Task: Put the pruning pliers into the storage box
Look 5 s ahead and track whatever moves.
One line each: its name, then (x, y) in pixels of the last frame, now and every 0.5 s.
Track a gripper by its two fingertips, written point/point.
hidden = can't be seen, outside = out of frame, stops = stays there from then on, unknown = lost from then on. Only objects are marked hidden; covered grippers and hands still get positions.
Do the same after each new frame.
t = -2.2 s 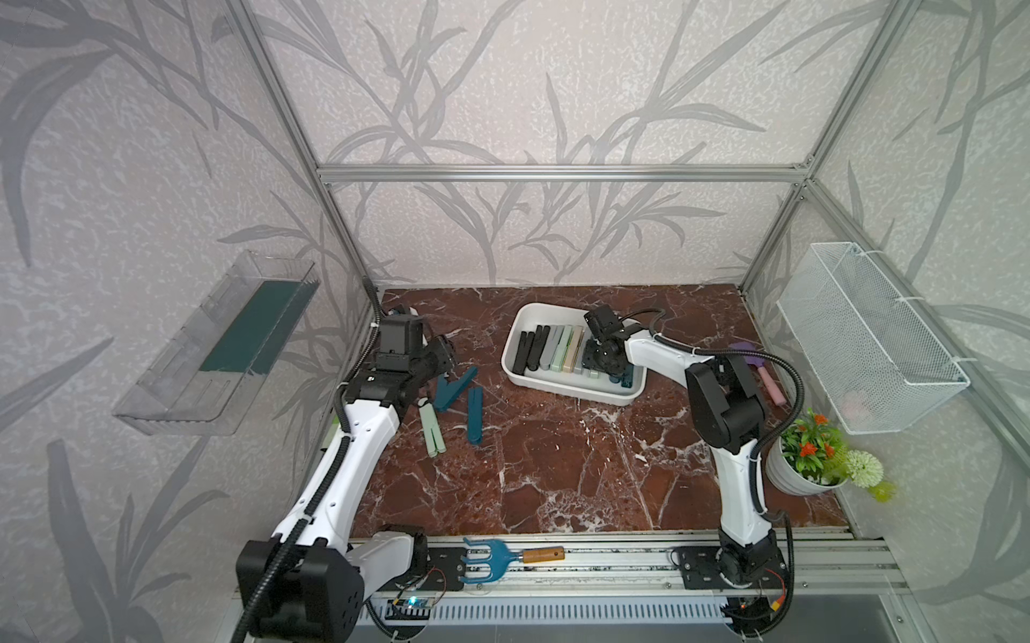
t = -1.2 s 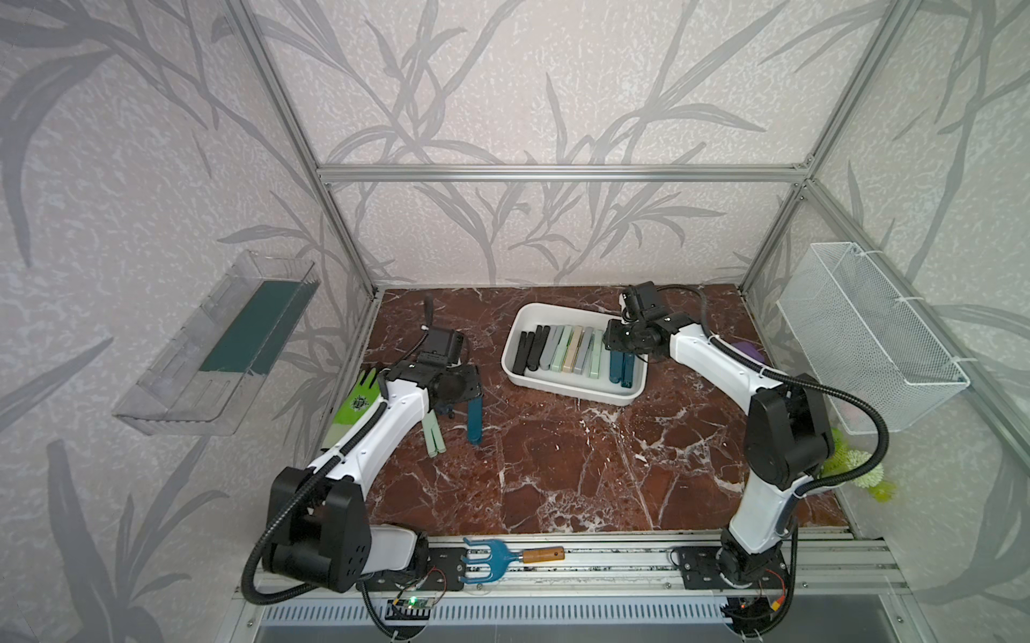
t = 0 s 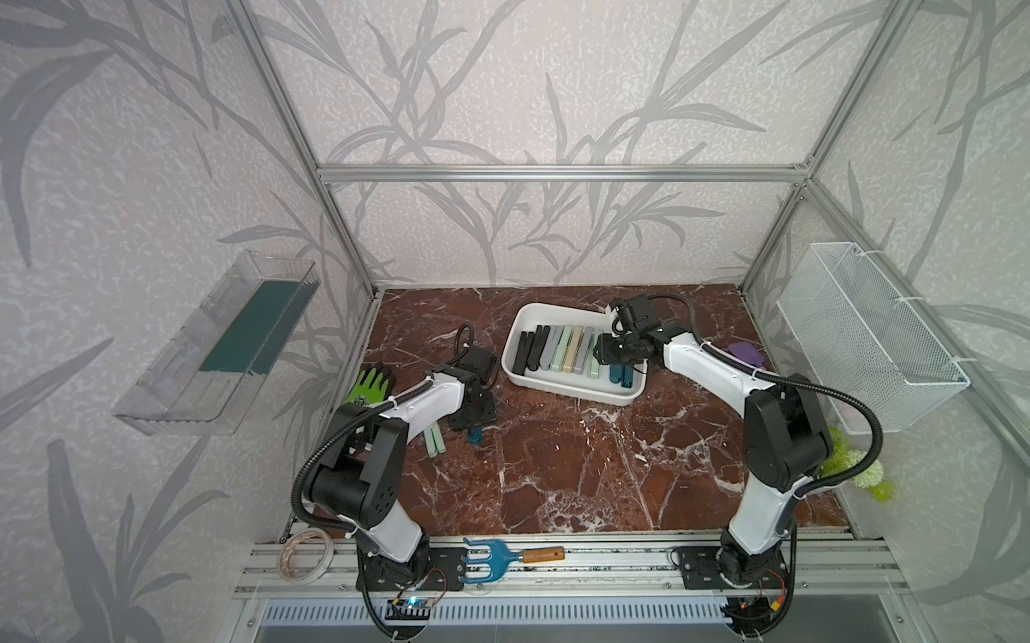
teal pruning pliers: (475, 415) (486, 412) (484, 412) (483, 414) (480, 412) (491, 397) (501, 371) (500, 359) stops
robot's left gripper: (468, 424)/(488, 420) (474, 414)/(493, 409) (419, 400)/(438, 388) (419, 399)/(436, 387) (421, 398)/(438, 386) (422, 387)/(439, 375) (449, 363)/(465, 348) (476, 349)/(489, 337) (493, 344)/(505, 333) (496, 342)/(502, 336) (487, 346)/(495, 340)
robot's right gripper: (593, 353)/(608, 354) (554, 379)/(569, 374) (492, 432)/(509, 417) (485, 439)/(500, 425) (492, 433)/(502, 424) (502, 418)/(512, 412) (512, 397)/(520, 396) (508, 378)/(512, 379) (501, 372)/(504, 374) (500, 374)/(502, 376) (515, 364)/(527, 360)

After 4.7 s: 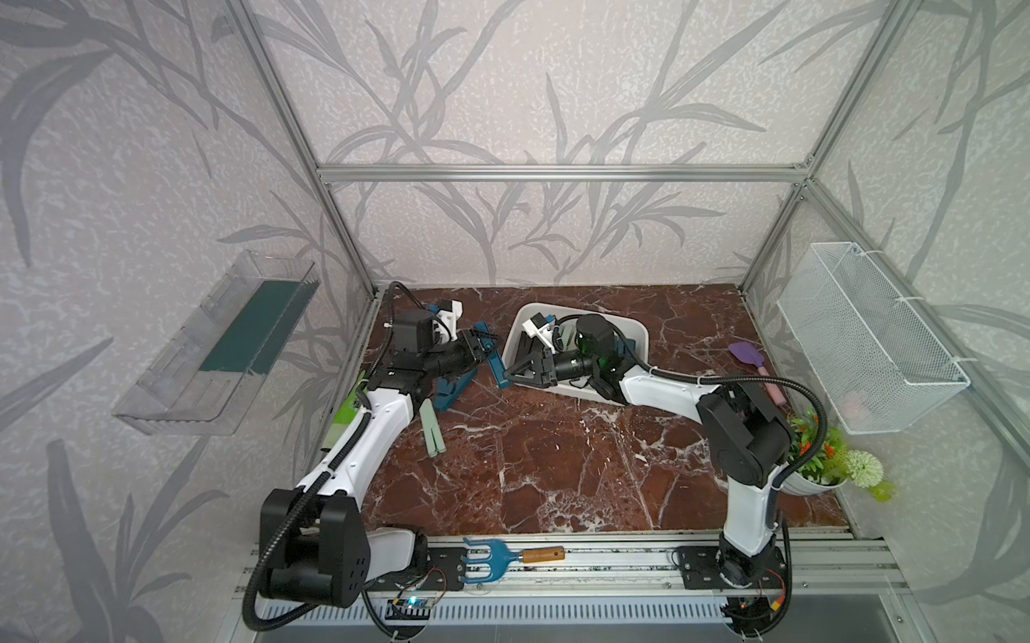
teal pruning pliers: (491, 354) (500, 356) (504, 356) (506, 353) (507, 352) (507, 352) (509, 351) (525, 347) (549, 346) (573, 351) (597, 356)
robot's left gripper: (494, 345)/(501, 340) (488, 354)/(497, 347) (492, 356)/(501, 349) (494, 354)/(502, 347) (498, 358)/(506, 351) (493, 363)/(508, 350) (494, 358)/(505, 349) (467, 356)/(483, 341) (451, 359)/(468, 343) (449, 362)/(466, 349) (445, 364)/(463, 351)
robot's right gripper: (505, 373)/(508, 376) (502, 382)/(517, 368) (497, 392)/(513, 377) (499, 388)/(510, 378) (500, 381)/(510, 373) (500, 380)/(510, 373) (501, 378)/(510, 371) (515, 370)/(525, 365) (575, 350)/(586, 348) (603, 354)/(615, 355) (605, 366)/(617, 367)

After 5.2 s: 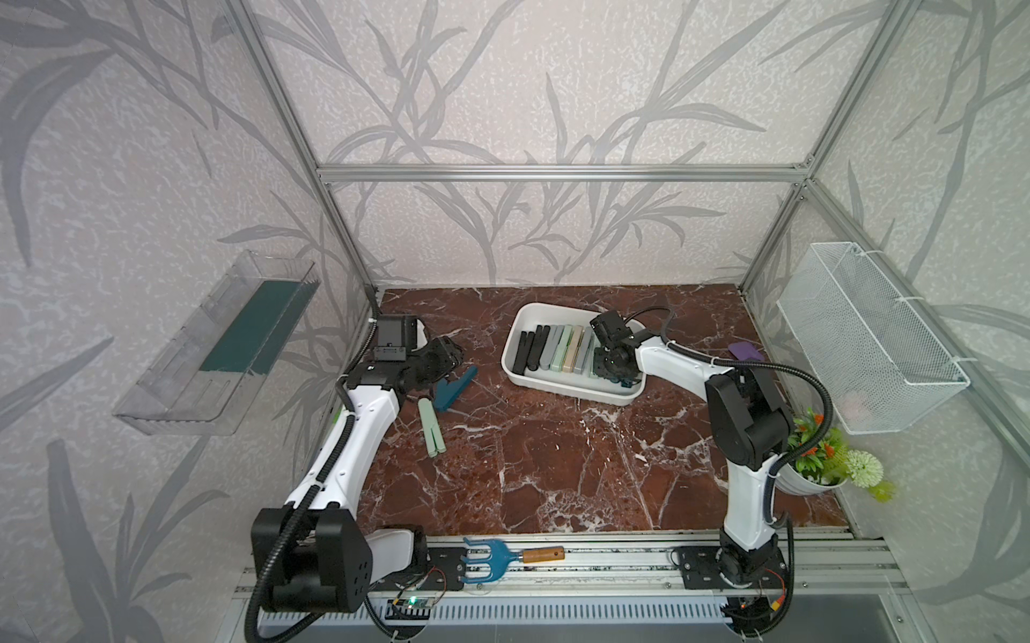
light green pruning pliers: (431, 426) (431, 426) (431, 426) (431, 426) (431, 426) (431, 426) (431, 426) (431, 426) (433, 425) (441, 418) (462, 400)
robot's left gripper: (445, 365)/(463, 351) (445, 365)/(463, 352) (446, 365)/(464, 352) (446, 365)/(463, 352) (436, 373)/(459, 362) (430, 384)/(454, 383) (429, 385)/(453, 387) (416, 428)/(441, 416) (426, 439)/(446, 428) (435, 430)/(445, 424) (465, 404)/(475, 401)
robot's right gripper: (604, 367)/(616, 368) (602, 364)/(613, 365) (601, 364)/(613, 365) (601, 362)/(616, 364) (598, 331)/(617, 332) (583, 354)/(602, 352) (575, 350)/(595, 347) (566, 357)/(585, 353) (561, 362)/(579, 357) (556, 365)/(575, 360) (550, 364)/(564, 351)

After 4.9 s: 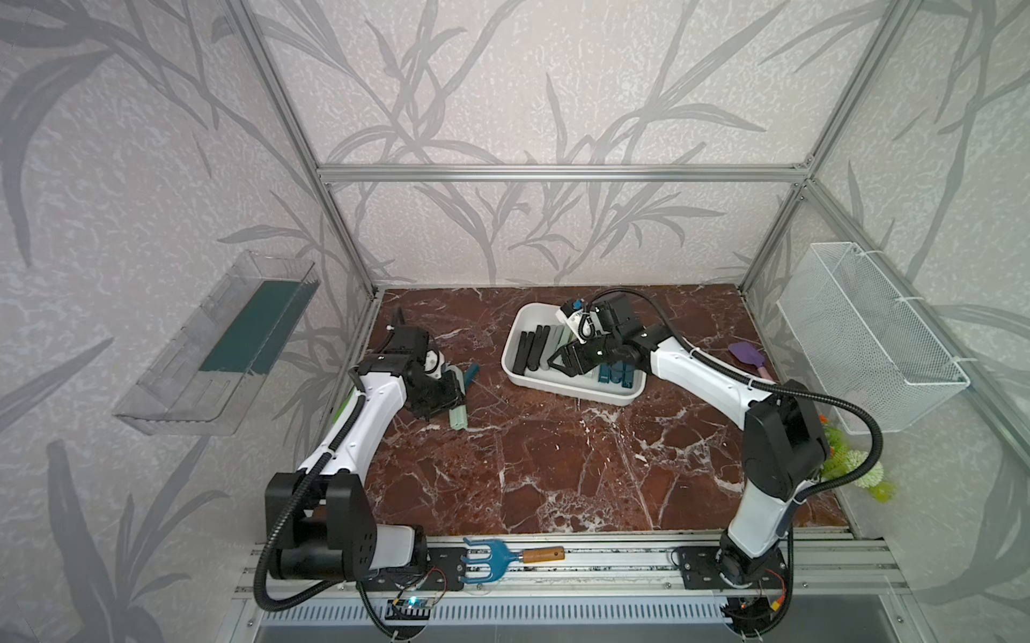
light green pruning pliers: (455, 399) (486, 403) (517, 408) (529, 413) (526, 413) (524, 392) (527, 394) (533, 390) (541, 386) (542, 380) (539, 375)
robot's left gripper: (456, 407)/(466, 402) (507, 404)/(516, 403) (523, 413)/(532, 413) (529, 421)/(538, 422) (519, 418)/(536, 421) (494, 391)/(518, 392) (490, 388)/(513, 386) (479, 379)/(505, 371) (494, 387)/(516, 382) (506, 380)/(529, 380) (497, 366)/(526, 361)
robot's right gripper: (548, 364)/(564, 354) (565, 417)/(571, 387) (550, 411)/(551, 381) (542, 404)/(542, 381) (544, 404)/(543, 390) (547, 400)/(548, 387) (545, 396)/(548, 383) stops

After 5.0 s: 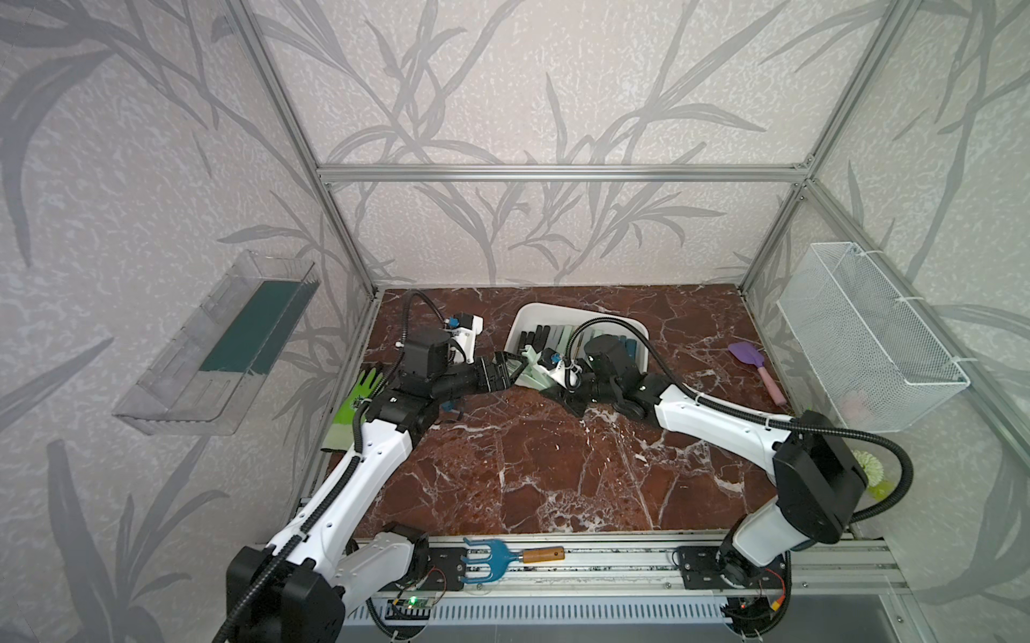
light green pruning pliers: (539, 375) (533, 371) (526, 371) (525, 371) (535, 361) (549, 339) (546, 356) (539, 372) (538, 375) (541, 378) (550, 381)
robot's left gripper: (497, 366)/(526, 361) (495, 356)/(526, 348) (495, 348)/(520, 340) (503, 340)/(510, 337) (490, 342)/(511, 335) (451, 346)/(480, 332) (441, 353)/(470, 339) stops
robot's right gripper: (540, 394)/(545, 382) (532, 391)/(538, 380) (529, 396)/(534, 385) (528, 390)/(535, 381) (537, 386)/(544, 377) (558, 363)/(565, 355) (564, 373)/(568, 364) (559, 389)/(561, 379) (555, 391)/(557, 382) (560, 393)/(562, 384) (573, 396)/(574, 386)

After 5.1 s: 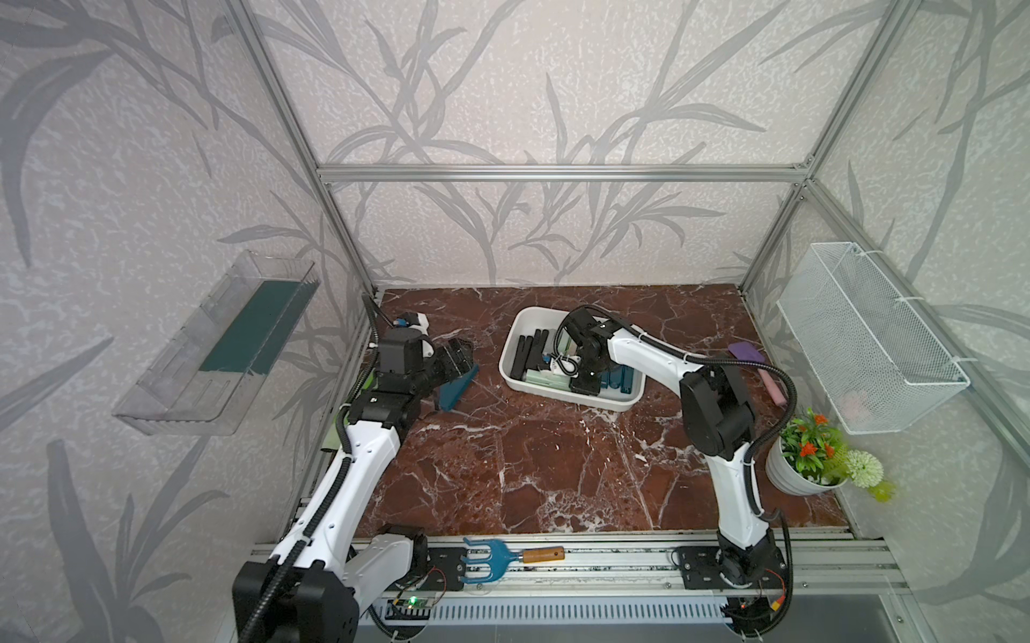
teal pruning pliers: (454, 387) (454, 387) (454, 387) (454, 387) (454, 387) (454, 387) (454, 387) (458, 384) (465, 381) (489, 372) (513, 363)
robot's left gripper: (442, 359)/(470, 345) (444, 357)/(472, 344) (444, 357)/(472, 344) (445, 358)/(473, 345) (442, 364)/(473, 351) (426, 378)/(463, 369) (435, 392)/(472, 389) (449, 389)/(470, 387) (457, 388)/(466, 387) (478, 361)/(487, 360) (513, 367)/(521, 367)
robot's right gripper: (575, 396)/(576, 385) (577, 400)/(578, 390) (562, 396)/(563, 386) (562, 396)/(564, 384) (569, 392)/(571, 377) (580, 353)/(592, 343) (587, 341)/(602, 335) (588, 340)/(602, 335) (582, 343)/(594, 338) (553, 346)/(564, 343) (522, 354)/(534, 353)

